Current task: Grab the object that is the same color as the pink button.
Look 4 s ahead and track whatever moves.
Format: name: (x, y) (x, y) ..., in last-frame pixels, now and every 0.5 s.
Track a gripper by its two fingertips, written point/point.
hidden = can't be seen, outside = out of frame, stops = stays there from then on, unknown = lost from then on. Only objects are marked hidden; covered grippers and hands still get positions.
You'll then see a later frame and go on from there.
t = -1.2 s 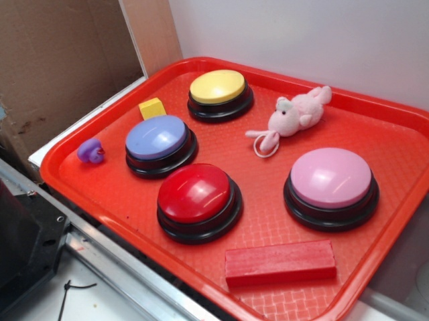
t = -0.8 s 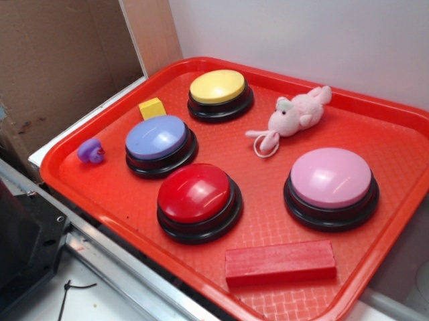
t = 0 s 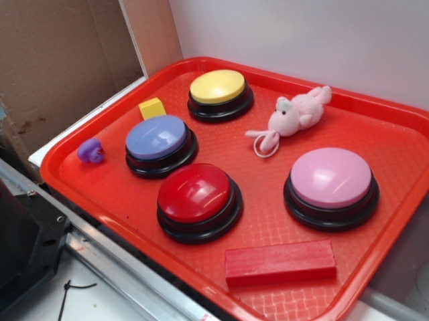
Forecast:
pink plush bunny: (292, 118) (292, 118) (292, 118) (292, 118) (292, 118) (292, 118) (288, 118) (278, 116) (227, 42)
robot's right gripper: outside outside outside/(240, 12) (243, 72)/(264, 101) (247, 67)/(266, 97) (254, 61)/(297, 84) (274, 111)/(315, 131) (268, 119)/(297, 132) (228, 45)/(261, 48)

